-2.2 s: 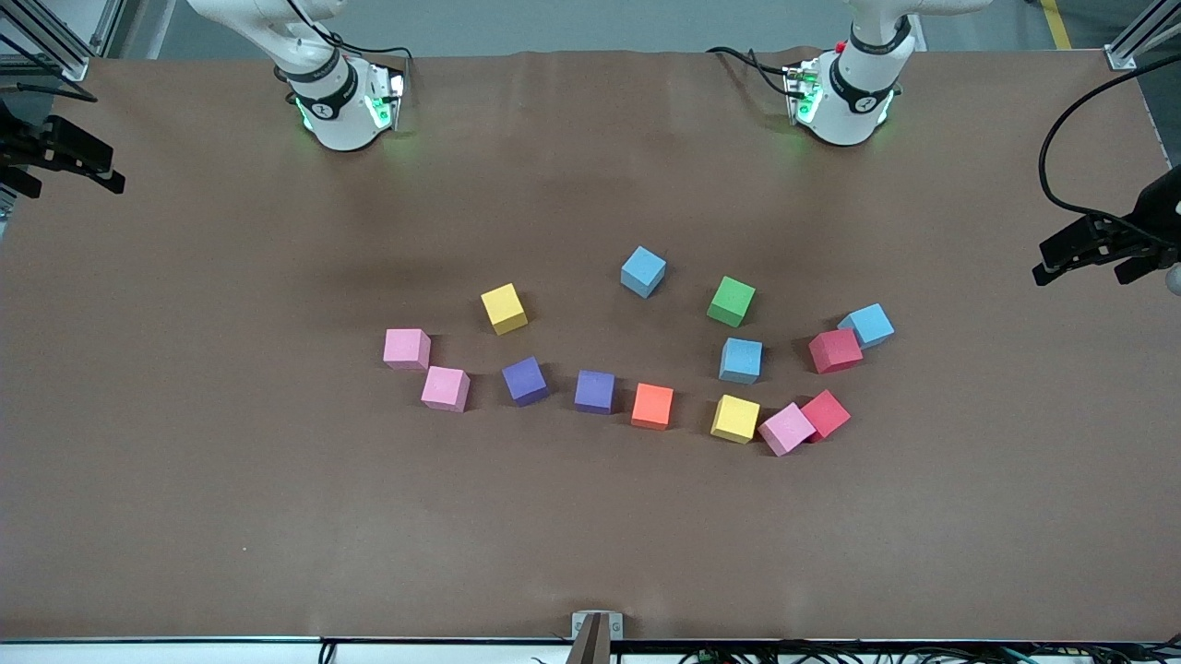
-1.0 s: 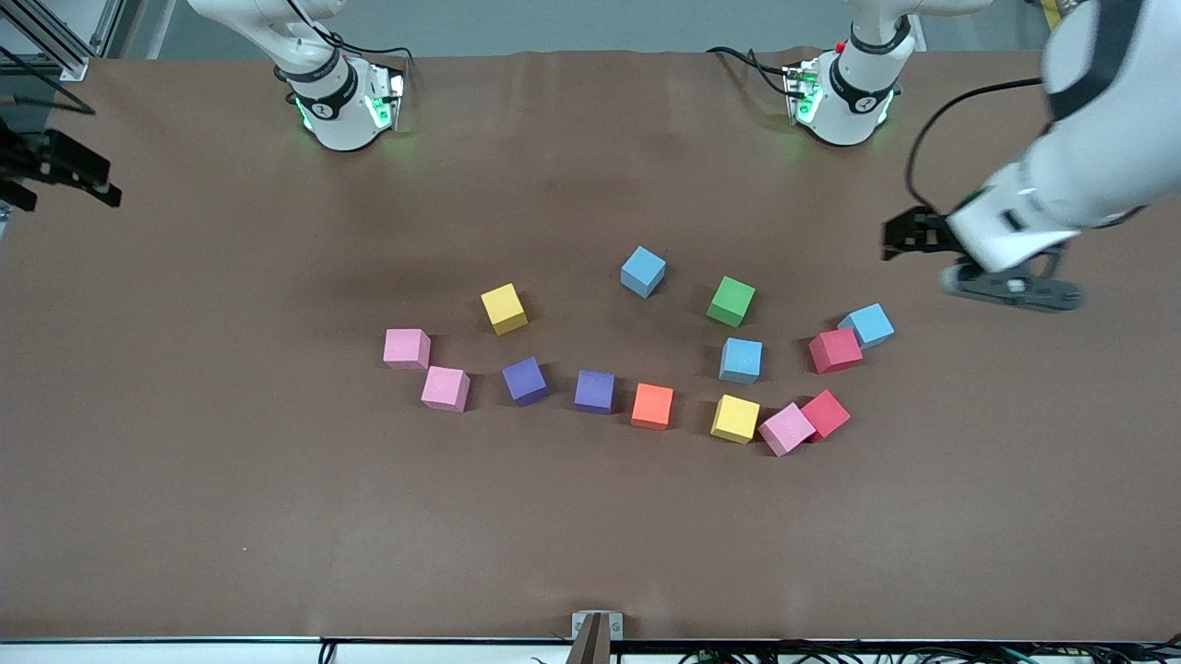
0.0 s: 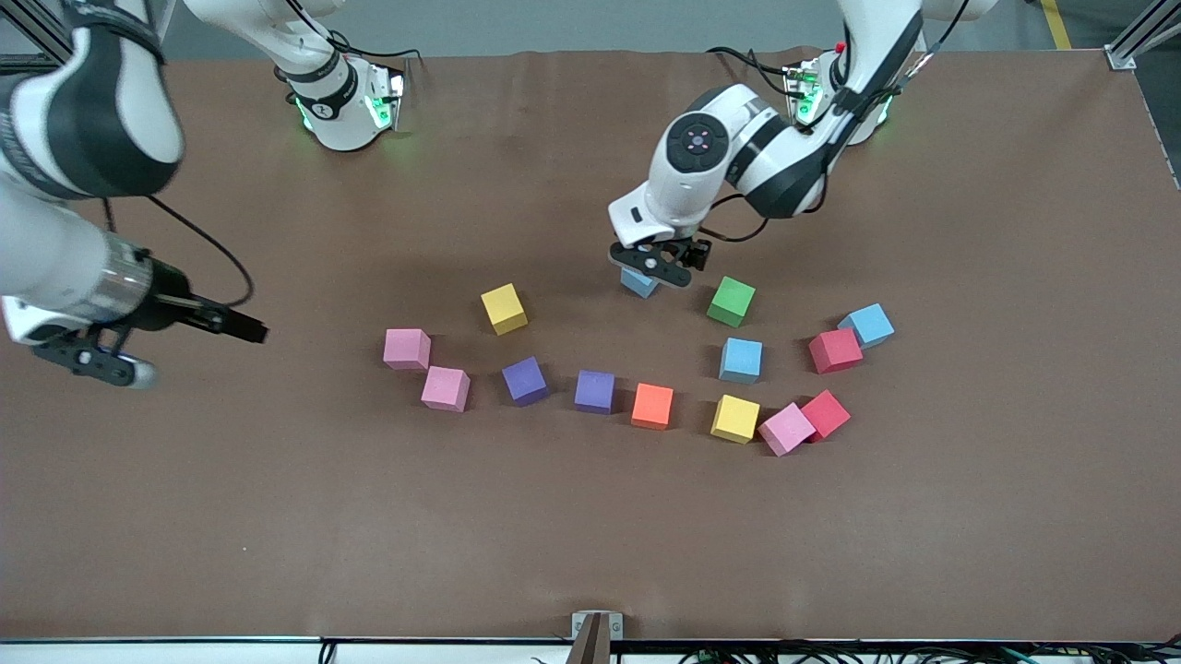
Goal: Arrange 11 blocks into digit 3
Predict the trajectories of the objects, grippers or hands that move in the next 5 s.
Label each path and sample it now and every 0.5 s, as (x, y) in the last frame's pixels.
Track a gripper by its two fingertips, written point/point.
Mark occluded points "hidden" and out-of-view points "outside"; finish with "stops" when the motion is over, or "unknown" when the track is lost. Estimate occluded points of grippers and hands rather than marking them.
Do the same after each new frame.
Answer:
blue cube: (642, 271) (642, 271) (642, 271) (639, 269) (630, 263) (612, 244) (596, 231) (589, 232) stops
yellow cube: (504, 308) (504, 308) (504, 308) (504, 308) (504, 308) (504, 308) (502, 308) (494, 304) (484, 289) (491, 267) (516, 245)
robot's left gripper: (636, 246)/(683, 265) (623, 252)/(665, 272) (627, 255)/(666, 277) (626, 254)/(660, 274) (625, 255)/(649, 264) (600, 234)/(625, 234) (587, 226)/(612, 224) (583, 228)/(608, 227) (577, 232)/(607, 232) (576, 250)/(622, 251) (647, 284)/(696, 294)
robot's right gripper: (206, 317)/(263, 335) (318, 314)/(361, 348) (413, 293)/(443, 332) (452, 280)/(479, 318) (473, 288)/(499, 324) (488, 289)/(512, 325) (496, 294)/(512, 319) (492, 294)/(504, 319) (479, 276)/(487, 303) (491, 249)/(496, 277) (516, 228)/(521, 255)

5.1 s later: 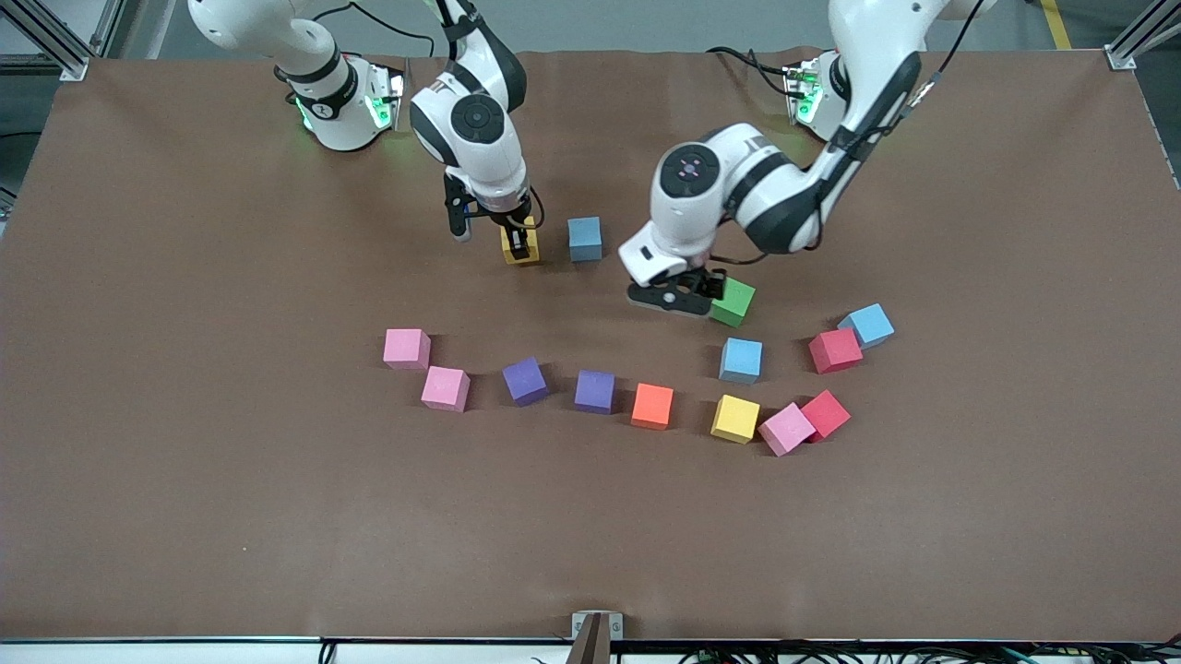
yellow cube: (520, 242) (526, 244) (534, 245) (541, 244) (547, 243) stops
green cube: (731, 301) hidden (731, 301) (729, 302) (729, 303) (710, 286) (683, 264) (657, 242) (638, 236) (621, 237) (617, 240)
robot's left gripper: (661, 289)/(709, 300) (701, 303)/(747, 319) (713, 296)/(758, 314) (717, 294)/(750, 308) (724, 300)/(751, 307) (706, 292)/(734, 288) (688, 282)/(705, 263) (670, 248)/(673, 224) (642, 237)/(642, 213) (634, 246)/(633, 221) (630, 246)/(629, 222)
robot's right gripper: (518, 226)/(523, 253) (526, 233)/(530, 259) (534, 231)/(537, 256) (540, 232)/(543, 256) (547, 229)/(550, 253) (549, 229)/(552, 254) (552, 230)/(554, 254) (553, 230)/(555, 254) (557, 228)/(560, 252) (555, 221)/(560, 254) (552, 217)/(558, 256)

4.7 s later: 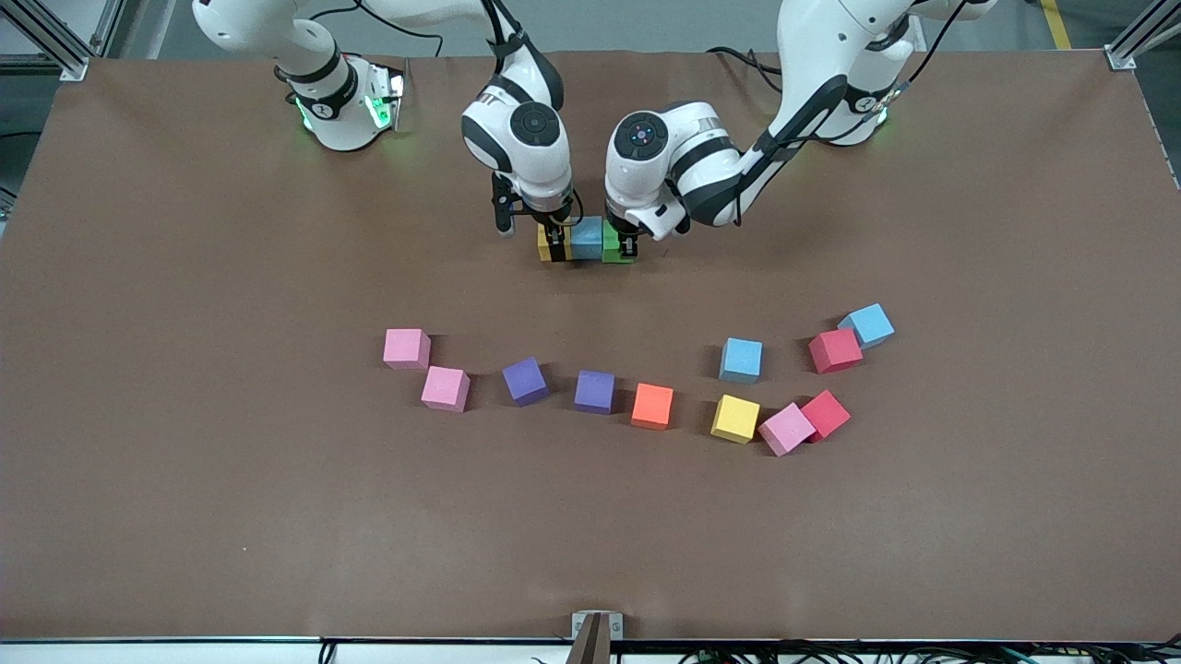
pink cube: (406, 349) (406, 349) (406, 349) (406, 349) (406, 349) (406, 349) (406, 349) (406, 349) (415, 346) (435, 339) (474, 323)
robot's left gripper: (631, 248)/(630, 224) (629, 246)/(629, 222) (630, 260)/(629, 218) (654, 292)/(654, 247) (693, 333)/(720, 294) (712, 334)/(762, 323) (729, 336)/(780, 345) (725, 347)/(774, 358) (727, 352)/(775, 364) (737, 361)/(766, 366) (738, 361)/(765, 354)
robot's right gripper: (553, 217)/(559, 256) (552, 218)/(558, 257) (550, 214)/(555, 254) (541, 204)/(548, 247) (478, 249)/(503, 288) (393, 303)/(437, 320) (383, 325)/(429, 331) (380, 341)/(425, 347) (378, 347)/(417, 352) (412, 343)/(439, 344) (469, 320)/(497, 317)

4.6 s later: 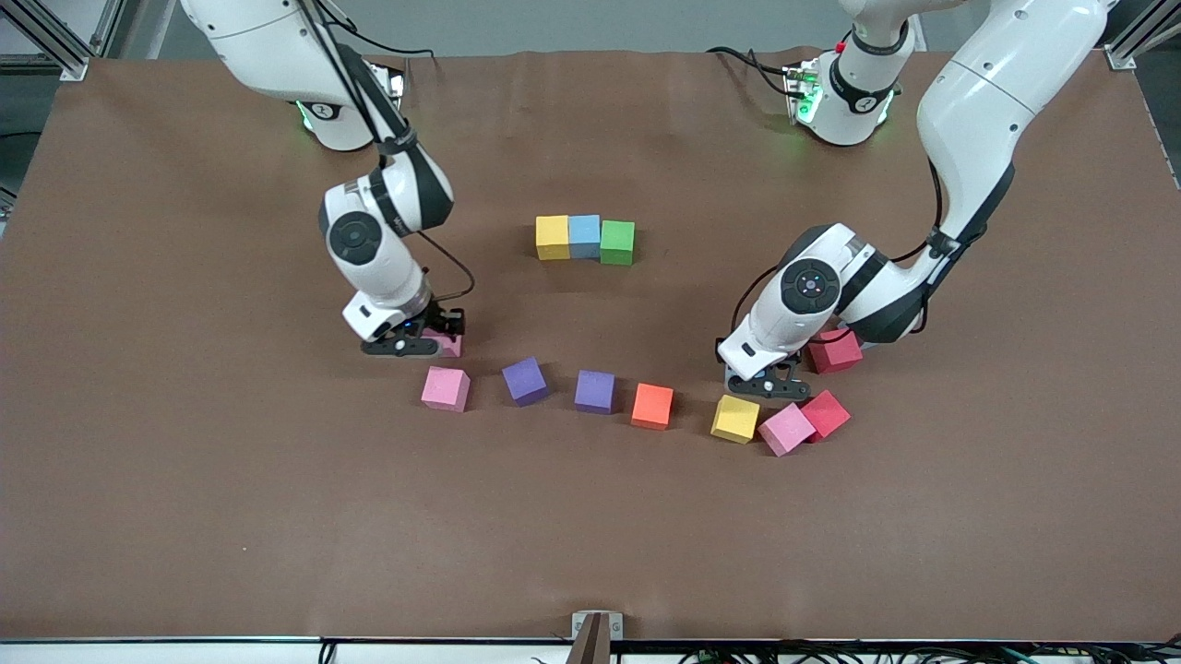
pink cube: (439, 338) (484, 319) (529, 300) (538, 290) (543, 283) (548, 278) (553, 273) stops
robot's right gripper: (425, 338)/(453, 338) (482, 314)/(510, 311) (517, 300)/(544, 297) (524, 293)/(551, 290) (530, 282)/(557, 281) (535, 277)/(562, 276) stops

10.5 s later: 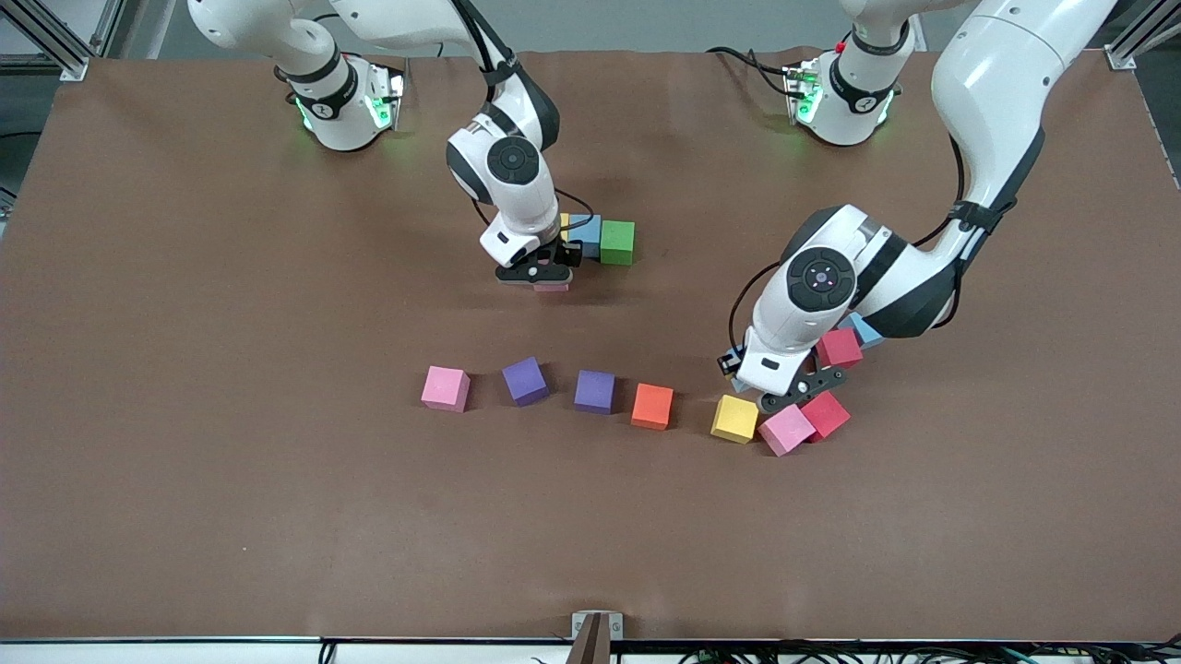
robot's right gripper: (537, 271)/(564, 271) (537, 269)/(564, 269) (539, 262)/(566, 262) (539, 262)/(567, 262) (526, 259)/(572, 262) (484, 288)/(535, 299) (422, 353)/(470, 369) (408, 382)/(454, 396) (416, 385)/(461, 399) stops

